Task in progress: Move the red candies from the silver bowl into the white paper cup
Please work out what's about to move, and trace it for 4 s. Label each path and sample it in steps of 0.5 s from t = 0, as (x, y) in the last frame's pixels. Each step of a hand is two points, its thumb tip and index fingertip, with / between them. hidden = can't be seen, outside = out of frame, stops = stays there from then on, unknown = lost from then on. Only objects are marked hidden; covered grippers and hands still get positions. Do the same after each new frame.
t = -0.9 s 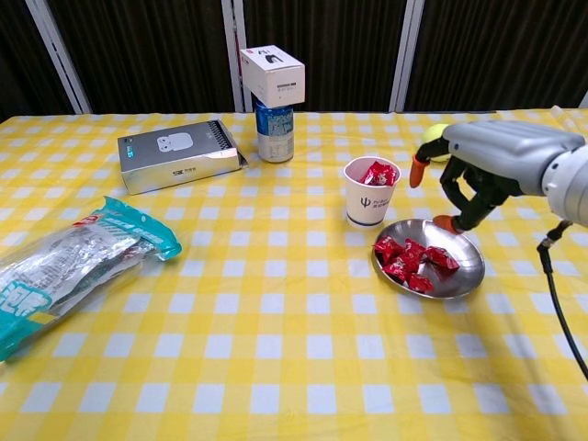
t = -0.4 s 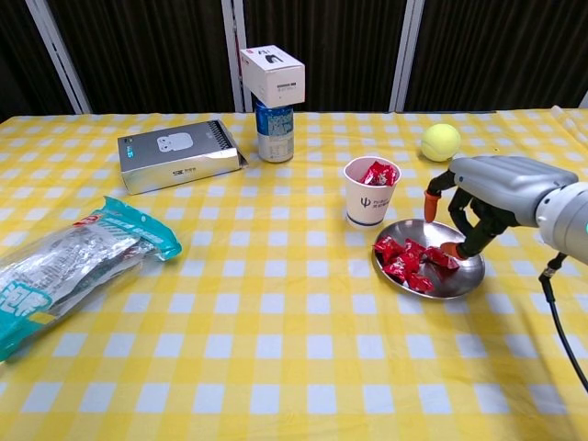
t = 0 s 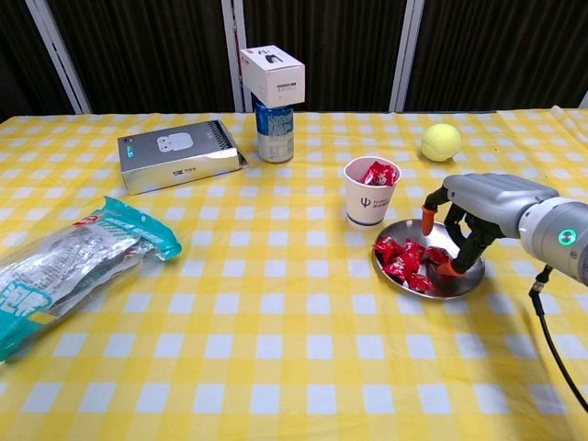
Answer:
red wrapped candy: (441, 257) (442, 258) (440, 246) (449, 180) (411, 139) (378, 156) (368, 170) (366, 175) (367, 175)
robot hand with orange fingertips: (439, 268)/(426, 233) (436, 266)/(435, 247) (435, 244)/(435, 238) (447, 178)/(448, 173) (408, 137)/(409, 131) (374, 155)/(374, 149) (369, 164)/(362, 146) (365, 153)/(354, 126) (474, 134)/(449, 69)

